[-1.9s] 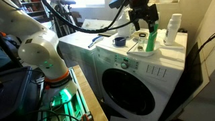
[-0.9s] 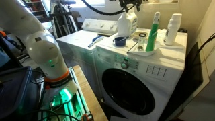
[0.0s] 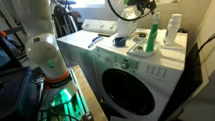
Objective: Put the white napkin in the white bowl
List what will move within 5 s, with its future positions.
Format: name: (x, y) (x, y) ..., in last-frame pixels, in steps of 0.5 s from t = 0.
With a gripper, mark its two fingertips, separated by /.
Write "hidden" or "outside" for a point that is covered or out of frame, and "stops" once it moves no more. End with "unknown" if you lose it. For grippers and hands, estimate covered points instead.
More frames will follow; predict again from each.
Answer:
gripper: (153, 14)/(143, 15) (147, 12)/(139, 11) (151, 25)/(145, 23) (151, 25)/(146, 23) (155, 29)/(151, 26) (156, 35)/(152, 32) (155, 38)/(153, 35) (152, 36)/(152, 36) (156, 32)/(154, 31) (157, 32)/(154, 31) (158, 31)/(153, 29)

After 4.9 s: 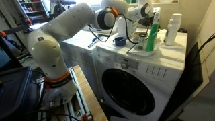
white napkin: (159, 34) (159, 34) (159, 34) (159, 34) (160, 33) (158, 17) (157, 2) (149, 3) (142, 10) (138, 22) (135, 31)
gripper: (158, 31)/(153, 29) (158, 34)/(153, 32) (156, 37)/(153, 35) (155, 36)/(155, 36) (157, 29)/(156, 29) (160, 5)/(159, 4) outside outside outside (139, 16)/(138, 15) (133, 33)/(133, 33)

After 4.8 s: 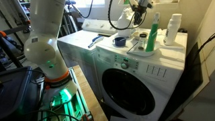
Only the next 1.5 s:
white napkin: (135, 30) (133, 32) (132, 33) (130, 34)
gripper: (135, 26)/(135, 26) (133, 41)/(132, 40) (131, 34)/(131, 33) (135, 29)/(134, 28)

